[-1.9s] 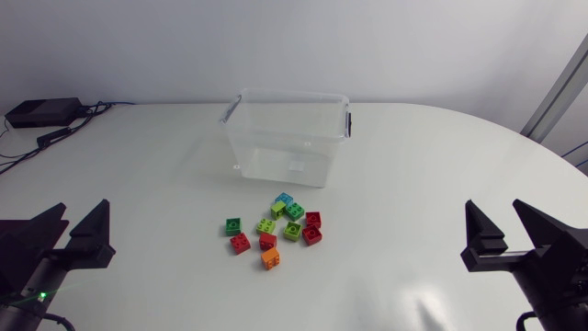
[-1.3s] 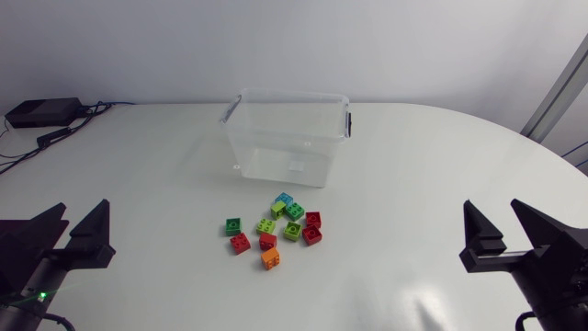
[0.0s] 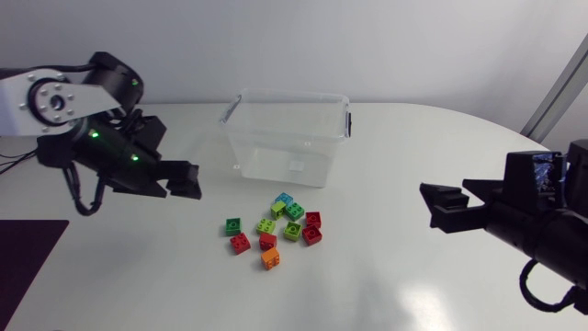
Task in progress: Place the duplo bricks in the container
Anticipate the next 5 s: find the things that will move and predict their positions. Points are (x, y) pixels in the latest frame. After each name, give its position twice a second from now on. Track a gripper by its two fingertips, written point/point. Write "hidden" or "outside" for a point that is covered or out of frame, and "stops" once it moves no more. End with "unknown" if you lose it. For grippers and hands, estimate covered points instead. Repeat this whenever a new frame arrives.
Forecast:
dark green duplo brick: (233, 226) (233, 226) (231, 220) (228, 214) (226, 187) (228, 129) (241, 101) (254, 113) (264, 139) (270, 155) (270, 155)
red duplo brick: (311, 235) (311, 235) (311, 235) (311, 235) (311, 235) hidden (312, 235) (317, 230) (324, 221) (326, 185) (326, 137)
robot's left gripper: (165, 202)/(201, 205) (207, 224)/(241, 230) (214, 227)/(243, 231) (228, 225)/(240, 227) (220, 190)/(233, 191) (221, 130)/(235, 130) (239, 95)/(252, 94) (246, 92)/(258, 92) (230, 105)/(261, 106) (193, 95)/(235, 99) (194, 165)/(230, 181)
robot's right gripper: (418, 188)/(464, 185) (388, 198)/(431, 194) (354, 214)/(393, 205) (324, 227)/(359, 214) (305, 239)/(335, 226) (301, 242)/(330, 229) (299, 247)/(328, 233) (304, 241)/(325, 232) (315, 241)/(328, 236) (319, 191)/(333, 187) (315, 123)/(329, 122)

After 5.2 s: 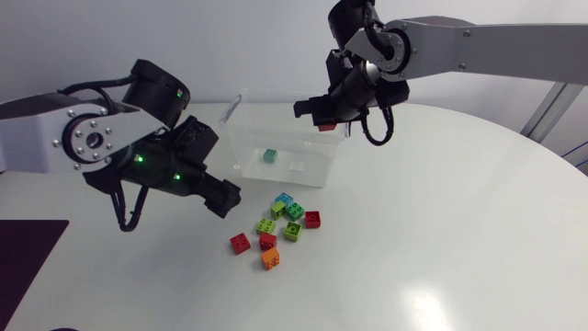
red duplo brick: (326, 123) (323, 119) (299, 157) (296, 162) stops
red duplo brick: (240, 243) (240, 243) (240, 243) (240, 243) (235, 235) (233, 174) (235, 116) (243, 105) (251, 106) (257, 161) (254, 166)
red duplo brick: (313, 220) (313, 220) (313, 220) (313, 220) (313, 220) (313, 220) (313, 220) (320, 216) (328, 211) (328, 164) (325, 121)
robot's left gripper: (207, 187)/(239, 208) (215, 205)/(242, 230) (226, 225)/(247, 255) (230, 236)/(247, 265) (234, 239)/(240, 249) (228, 180)/(236, 189) (231, 115)/(242, 120) (235, 105)/(247, 108) (246, 105)/(259, 107) (232, 108)/(263, 113) (219, 149)/(252, 161)
robot's right gripper: (318, 124)/(332, 122) (315, 118)/(331, 117) (309, 121)/(345, 117) (315, 175)/(354, 167) (307, 205)/(345, 196) (309, 235)/(343, 224) (302, 226)/(333, 218) (309, 222)/(326, 218) (322, 215)/(335, 213) (318, 167)/(333, 166) (316, 120)/(331, 120)

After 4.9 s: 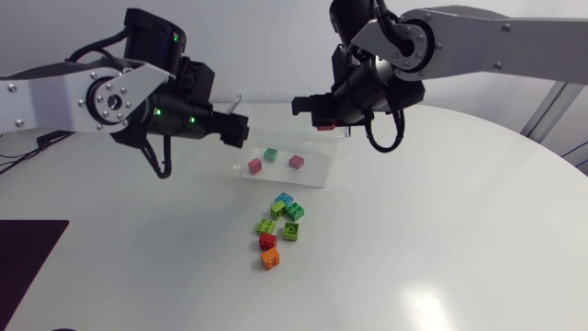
red duplo brick: (325, 123) (325, 112) (320, 167) (322, 161) (323, 154) (323, 154) (323, 154) (323, 154) (323, 154) (323, 154) hidden
lime green duplo brick: (266, 226) (266, 226) hidden hidden (266, 226) (266, 226) (266, 226) (252, 193) (249, 129) (251, 101) (259, 118)
robot's left gripper: (216, 131)/(250, 141) (238, 193)/(269, 213) (241, 218)/(271, 241) (245, 231)/(272, 251) (253, 220)/(281, 235) (256, 223)/(275, 233) (262, 226)/(272, 231) (249, 195)/(259, 199) (247, 123)/(259, 125) (246, 94)/(258, 95) (246, 103)/(265, 105)
robot's right gripper: (318, 125)/(333, 125) (319, 114)/(333, 114) (310, 122)/(337, 120) (317, 119)/(355, 117) (315, 187)/(353, 179) (310, 213)/(348, 202) (296, 229)/(331, 215) (301, 241)/(329, 222) (301, 236)/(322, 211) (304, 252)/(320, 223) (296, 250)/(310, 219)

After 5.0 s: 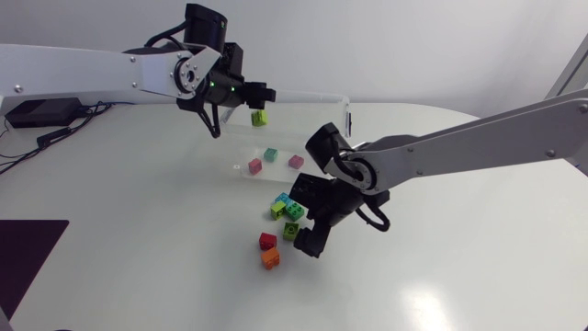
lime green duplo brick: (259, 118) hidden hidden hidden hidden (320, 174) stops
lime green duplo brick: (290, 232) (290, 232) (290, 232) (295, 210) (300, 182) (306, 130) hidden (308, 160) stops
robot's left gripper: (246, 103)/(265, 105) (218, 80)/(252, 82) (187, 81)/(225, 83) (162, 103)/(203, 111) (185, 164)/(219, 183) (226, 192)/(256, 213) (240, 198)/(268, 218) (254, 202)/(280, 221) (263, 200)/(287, 219) (268, 204)/(281, 215) (268, 213)/(278, 221)
robot's right gripper: (296, 250)/(310, 219) (293, 252)/(306, 221) (286, 251)/(296, 226) (291, 245)/(296, 232) (306, 187)/(313, 176) (309, 128)/(319, 120) (314, 118)/(324, 112) (318, 121)/(342, 107) (332, 164)/(359, 143) (329, 204)/(354, 180) (326, 216)/(351, 192)

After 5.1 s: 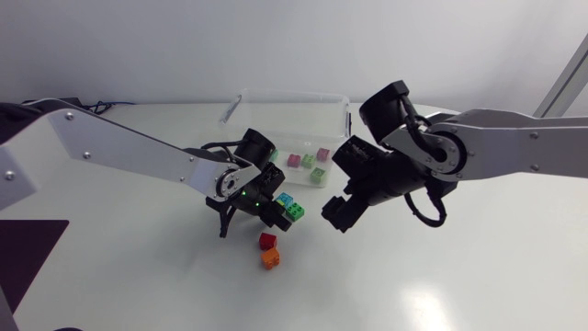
lime green duplo brick: (278, 210) (266, 189) (252, 126) (242, 71) (241, 63) (251, 79) (262, 111) (274, 160) (277, 170) stops
green duplo brick: (295, 211) (295, 211) (295, 211) (295, 211) (296, 212) (301, 214) (308, 216) hidden hidden (309, 132) (296, 172)
robot's left gripper: (269, 214)/(277, 221) (261, 199)/(267, 204) (241, 129)/(249, 133) (238, 81)/(247, 84) (237, 69)/(245, 70) (244, 90)/(252, 91) (250, 102)/(270, 106) (229, 99)/(260, 105) (212, 141)/(243, 153) (226, 180)/(255, 199) (232, 212)/(256, 239)
robot's right gripper: (322, 219)/(347, 194) (313, 236)/(336, 212) (290, 224)/(313, 203) (288, 222)/(310, 203) (290, 221)/(308, 207) (293, 220)/(304, 212) (309, 210)/(319, 202) (314, 165)/(326, 159) (312, 114)/(325, 109) (305, 117)/(320, 111) (314, 126)/(343, 115)

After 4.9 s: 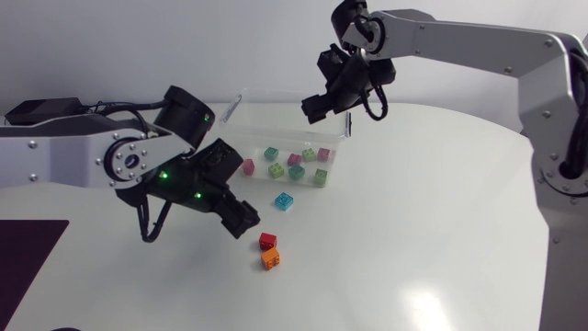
red duplo brick: (267, 241) (267, 241) (267, 241) (267, 241) (260, 226) (235, 161) (241, 117) (248, 109) hidden hidden hidden
robot's left gripper: (233, 205)/(258, 230) (238, 228)/(265, 250) (253, 229)/(283, 246) (252, 239)/(277, 252) (258, 236)/(269, 241) (227, 154)/(240, 155) (234, 102)/(245, 102) (244, 109)/(255, 109) (249, 111)/(260, 111) (237, 108)/(264, 108) (200, 61)/(237, 58)
robot's right gripper: (310, 123)/(337, 113) (334, 129)/(367, 115) (346, 158)/(379, 142) (339, 189)/(371, 168) (327, 221)/(356, 193) (305, 257)/(330, 225) (278, 260)/(303, 229) (263, 264)/(289, 236) (258, 272)/(284, 244) (260, 276)/(283, 252) (267, 267)/(279, 255)

